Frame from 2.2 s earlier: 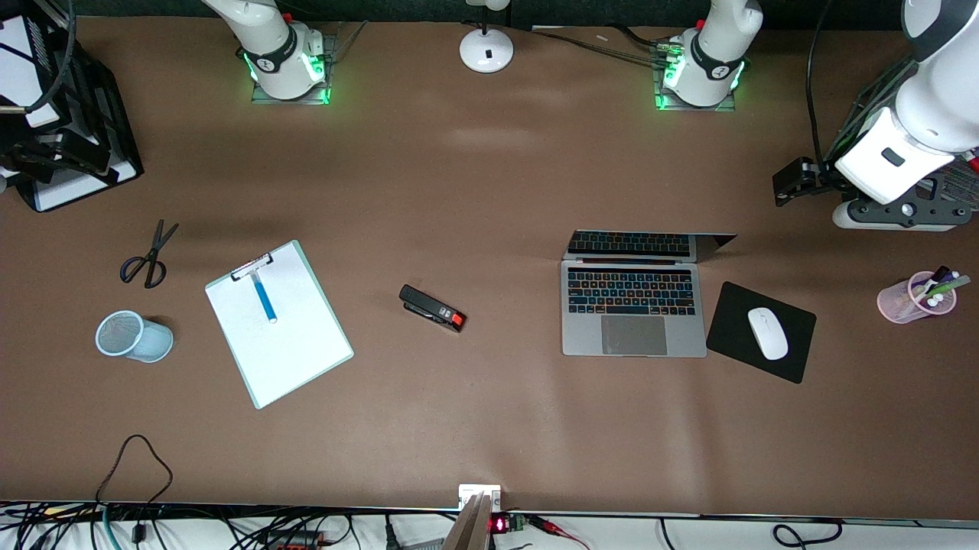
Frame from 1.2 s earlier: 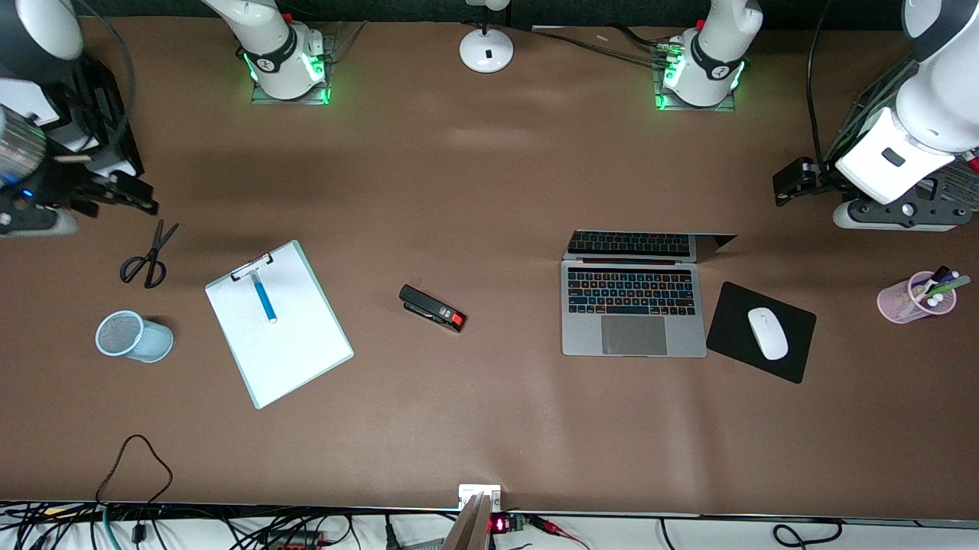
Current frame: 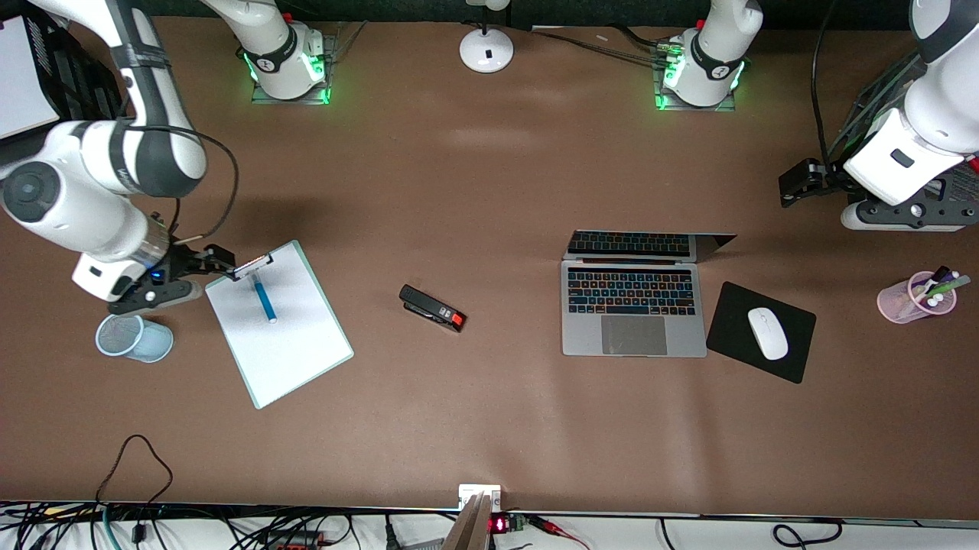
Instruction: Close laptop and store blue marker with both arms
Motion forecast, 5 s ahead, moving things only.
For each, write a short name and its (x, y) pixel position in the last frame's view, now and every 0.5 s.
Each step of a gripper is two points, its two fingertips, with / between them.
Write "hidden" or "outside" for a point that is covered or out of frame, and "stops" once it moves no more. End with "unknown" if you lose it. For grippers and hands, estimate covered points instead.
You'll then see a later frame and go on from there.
robot's left gripper: (783, 202)/(845, 203) (783, 202)/(845, 203) (783, 201)/(845, 202) (783, 201)/(845, 202) (764, 199)/(823, 201) (765, 186)/(799, 188) (740, 166)/(740, 166) (657, 167)/(658, 167) (639, 199)/(640, 199) (649, 232)/(650, 232) (657, 256)/(657, 256)
robot's right gripper: (183, 288)/(229, 276) (214, 300)/(257, 283) (222, 310)/(261, 290) (229, 312)/(263, 293) (237, 317)/(267, 299) (245, 321)/(272, 305) (251, 321)/(274, 307) (256, 321)/(277, 308) (260, 322)/(278, 311) (266, 321)/(273, 317) (259, 329)/(266, 324)

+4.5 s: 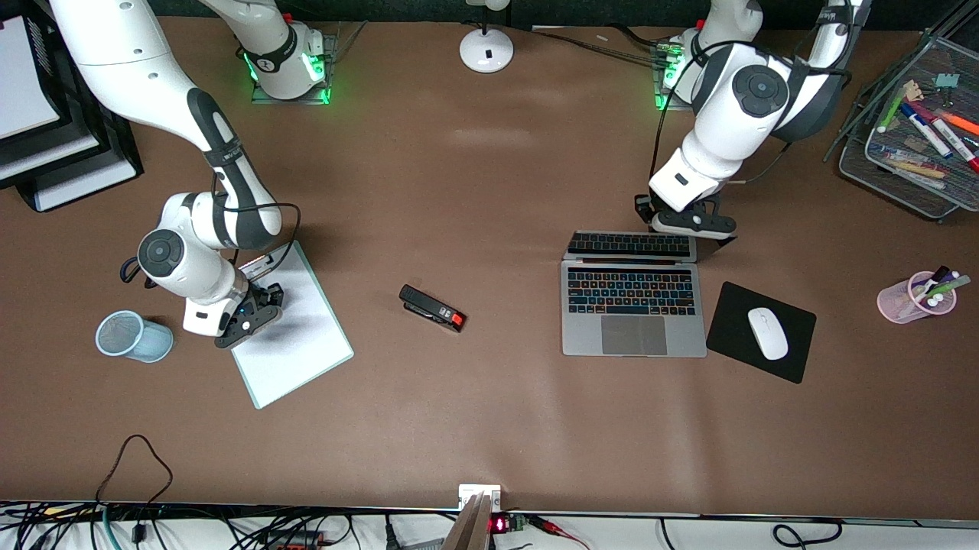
blue marker: (263, 296) (247, 296) (220, 289) (165, 287) (108, 288) (84, 309) (93, 329) (110, 334) (117, 335) (126, 339) (129, 341)
robot's left gripper: (649, 230)/(650, 230) (656, 255)/(657, 255) (653, 277)/(653, 277) (644, 295)/(644, 295) (652, 325)/(652, 325) (645, 336)/(645, 336) (638, 338)/(639, 338) (639, 341)/(640, 341) (663, 319)/(663, 319) (698, 260)/(700, 260) (709, 235)/(737, 242)
robot's right gripper: (266, 321)/(273, 317) (260, 328)/(267, 324) (228, 318)/(236, 313) (179, 301)/(187, 295) (109, 298)/(116, 289) (85, 318)/(92, 309) (109, 341)/(115, 333) (122, 345)/(128, 337) (125, 341)/(130, 333) (111, 345)/(129, 320) (102, 355)/(130, 312)

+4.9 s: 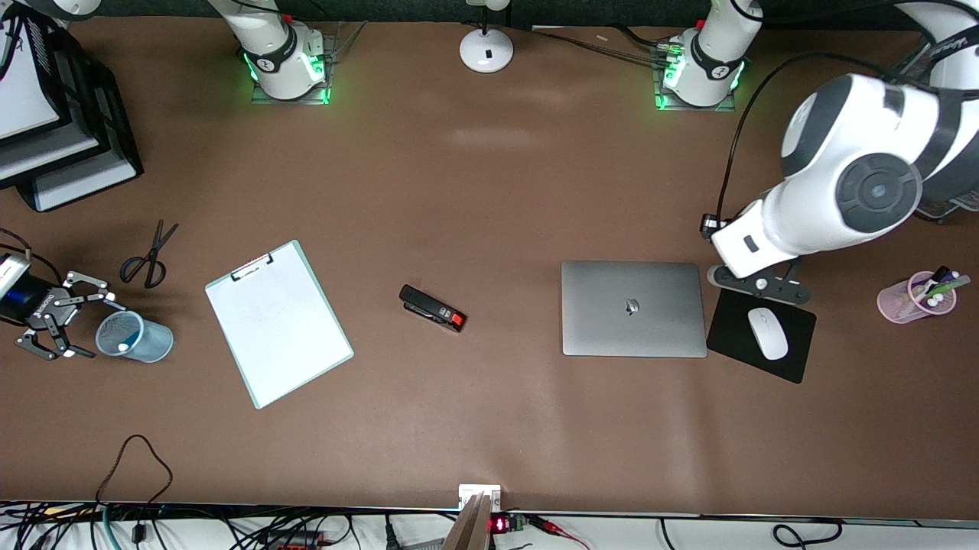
robot's left gripper: (712, 239)/(730, 243) (713, 226)/(769, 238) (745, 212)/(806, 226) (782, 202)/(845, 212) stops
robot's right gripper: (99, 354)/(128, 312) (101, 352)/(128, 307) (79, 329)/(111, 287) (81, 294)/(123, 262) (117, 246)/(166, 231) (137, 202)/(192, 197) (102, 190)/(158, 190) (71, 190)/(129, 191) (65, 181)/(124, 182) (71, 177)/(129, 178) (73, 175)/(132, 176)

